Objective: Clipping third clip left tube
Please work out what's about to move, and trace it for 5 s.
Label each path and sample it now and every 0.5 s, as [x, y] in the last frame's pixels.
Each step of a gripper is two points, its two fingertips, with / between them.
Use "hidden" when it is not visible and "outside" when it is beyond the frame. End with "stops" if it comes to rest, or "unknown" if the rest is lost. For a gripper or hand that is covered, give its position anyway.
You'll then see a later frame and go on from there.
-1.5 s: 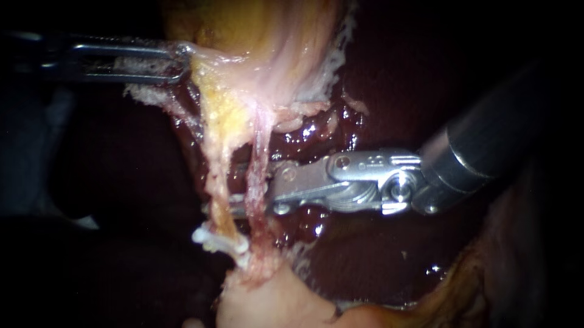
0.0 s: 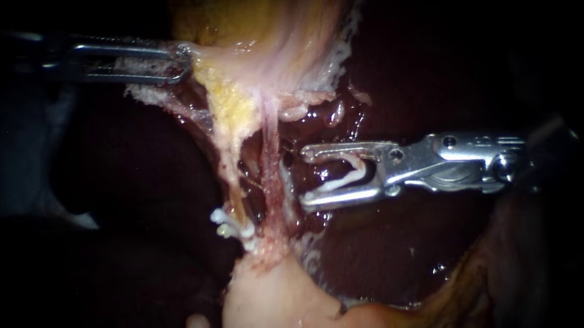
white surgical clip: [339, 176] [318, 181] [297, 186] [277, 189] [259, 191] [241, 192] [231, 186] [227, 177] [223, 167] [219, 170] [217, 172]
right gripper: [302, 153]/[301, 202] [282, 160]/[281, 209] [261, 166]/[261, 217] [242, 170]/[242, 221] [224, 173]/[224, 224] [206, 176]/[205, 227] [196, 170]/[193, 220] [191, 159]/[184, 208] [185, 148]/[175, 196] [182, 159]/[176, 186] [181, 166]/[177, 180]

